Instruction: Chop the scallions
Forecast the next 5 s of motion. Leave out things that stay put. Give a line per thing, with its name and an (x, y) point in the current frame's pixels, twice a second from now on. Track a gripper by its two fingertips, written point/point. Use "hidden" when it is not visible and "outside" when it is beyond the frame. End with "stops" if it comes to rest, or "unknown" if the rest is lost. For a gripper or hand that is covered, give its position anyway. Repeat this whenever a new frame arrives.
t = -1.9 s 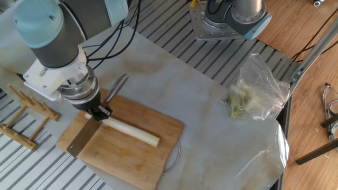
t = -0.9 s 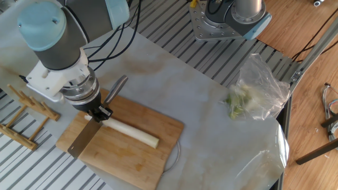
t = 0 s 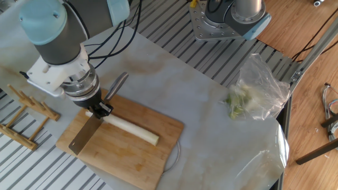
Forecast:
gripper: (100, 117)/(99, 117) (96, 120)/(96, 120) (95, 122)/(95, 122) (96, 120)/(96, 120) (99, 117)/(99, 116) (103, 110)/(103, 110) (103, 110)/(102, 110) (99, 115)/(99, 114) (98, 116)/(98, 116) (99, 119)/(98, 119) (99, 119)/(99, 119)

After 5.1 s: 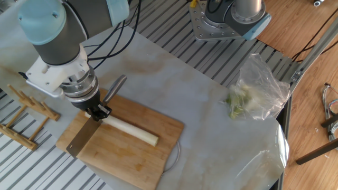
short white scallion piece: (94, 117) (95, 116) (95, 116) (95, 115) (95, 114) (96, 113) (94, 111) (93, 111) (93, 111) (88, 117) (96, 123)

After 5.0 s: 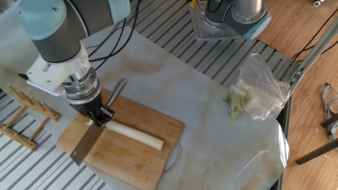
steel kitchen knife: (97, 123) (99, 125) (99, 126) (99, 117) (97, 109) (95, 105) (95, 106) (97, 107) (102, 109) (108, 111) (114, 111)
long white scallion stalk: (126, 133) (128, 134) (128, 135) (129, 131) (131, 129) stops
short white scallion piece: (96, 123) (98, 125) (98, 125) (95, 117) (93, 113) stops
gripper: (99, 123)/(99, 123) (103, 126)/(103, 125) (102, 123)/(101, 123) (102, 114)/(102, 114) (100, 108)/(100, 108) (99, 107)/(99, 106) (100, 107)/(99, 107) (101, 108)/(100, 108) (105, 110)/(105, 109) (111, 111)/(111, 111) (117, 111)/(117, 111)

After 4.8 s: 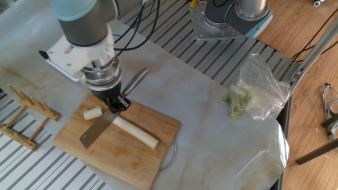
steel kitchen knife: (112, 110) (116, 111) (118, 110) (119, 111) (126, 115) (140, 122) (154, 127) (164, 130) stops
gripper: (115, 111)/(114, 110) (119, 111)/(118, 111) (121, 110)/(120, 110) (121, 111)/(121, 111) (124, 114)/(124, 113) (139, 121)/(139, 120) (154, 127)/(154, 127) (165, 131)/(165, 130) (170, 133)/(170, 132) (169, 131)/(169, 130) (168, 130)/(168, 130)

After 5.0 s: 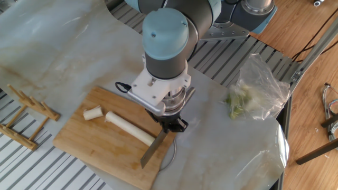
steel kitchen knife: (166, 129) (165, 128) (164, 127) (164, 126) (163, 124) (162, 123) (161, 122) (160, 121) (160, 120) (154, 118) (145, 113)
gripper: (168, 130)/(168, 130) (166, 129)/(166, 129) (165, 127)/(165, 127) (165, 126)/(165, 126) (165, 124)/(165, 123) (164, 123)/(163, 123) (162, 122)/(162, 122) (161, 120)/(160, 120) (161, 120)/(160, 120) (162, 120)/(161, 119) (151, 116)/(151, 116)

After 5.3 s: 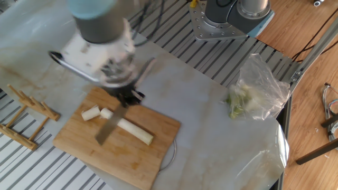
steel kitchen knife: (124, 103) (112, 96) (109, 99) (110, 103) (111, 103) (112, 104) (113, 105) (113, 105) (114, 105) stops
gripper: (130, 105)/(130, 105) (116, 96)/(115, 96) (112, 100)/(112, 100) (114, 104)/(113, 104) (114, 103)/(114, 103) (115, 104)/(115, 104) (116, 105)/(116, 105) (117, 105)/(116, 105) stops

